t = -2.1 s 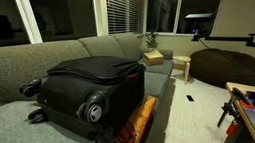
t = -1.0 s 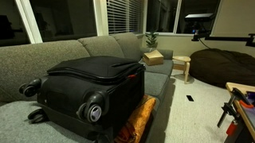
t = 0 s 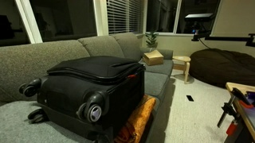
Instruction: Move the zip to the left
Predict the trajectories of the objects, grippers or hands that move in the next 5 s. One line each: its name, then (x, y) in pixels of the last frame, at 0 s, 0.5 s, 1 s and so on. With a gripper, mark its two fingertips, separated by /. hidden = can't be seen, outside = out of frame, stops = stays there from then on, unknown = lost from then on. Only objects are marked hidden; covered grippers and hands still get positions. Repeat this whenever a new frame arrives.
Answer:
gripper: (196, 4)/(202, 3) (190, 11)/(194, 11) (188, 16)/(191, 17) (187, 19)/(190, 20) (180, 25)/(181, 27) (174, 33)/(174, 35) (174, 41)/(174, 43) (174, 42)/(174, 44) (170, 51)/(171, 53) (164, 56)/(164, 58) (160, 59)/(160, 61)

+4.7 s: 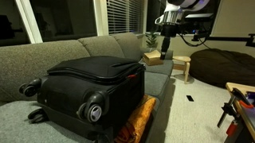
gripper: (162, 58)/(162, 60) (158, 60)/(158, 63) (154, 63)/(154, 65) (153, 64)/(153, 66) (153, 65)/(154, 67) (154, 68)/(155, 70) (154, 70)/(156, 72) (150, 67)/(151, 70) (141, 63)/(141, 65) stops

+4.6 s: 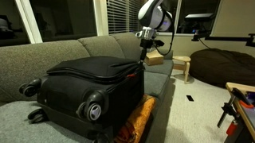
gripper: (141, 63)/(141, 66) (142, 63)/(141, 66) (142, 63)/(142, 65) (145, 65)/(145, 67) (148, 67)/(148, 69) (148, 68)/(148, 70) stops

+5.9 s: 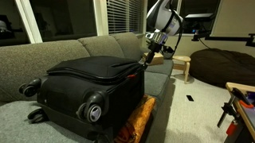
gripper: (145, 66)/(145, 68) (145, 66)/(145, 68) (145, 66)/(145, 67) (144, 66)/(144, 67) (144, 66)/(144, 67) (143, 66)/(143, 67) (143, 66)/(143, 67) (143, 66)/(143, 67) (142, 66)/(143, 67) (140, 65)/(141, 66) (139, 65)/(140, 67)

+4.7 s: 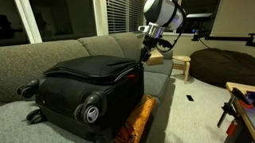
metal suitcase zipper pull: (140, 66) (139, 66) (137, 66) (135, 68) (133, 69) (131, 70) (127, 71) (124, 74) stops
gripper: (140, 65)/(140, 66) (138, 65)/(139, 67) (136, 66)/(137, 67) (133, 66)/(135, 68) (131, 68)/(133, 70) (130, 70)/(131, 72) (123, 73)/(124, 76) (118, 76)/(121, 80) (118, 76)/(122, 81) (118, 76)/(122, 81) (117, 74)/(124, 81)

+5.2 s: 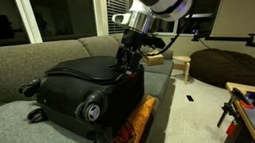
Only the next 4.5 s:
gripper: (117, 71)/(124, 80) (118, 66)/(123, 75) (125, 66)/(130, 75) (130, 63)/(133, 72) (130, 63)/(132, 72) (131, 63)/(131, 72) (133, 65)/(132, 74) (132, 68)/(131, 74) (131, 70)/(131, 73) (130, 70)/(130, 72)

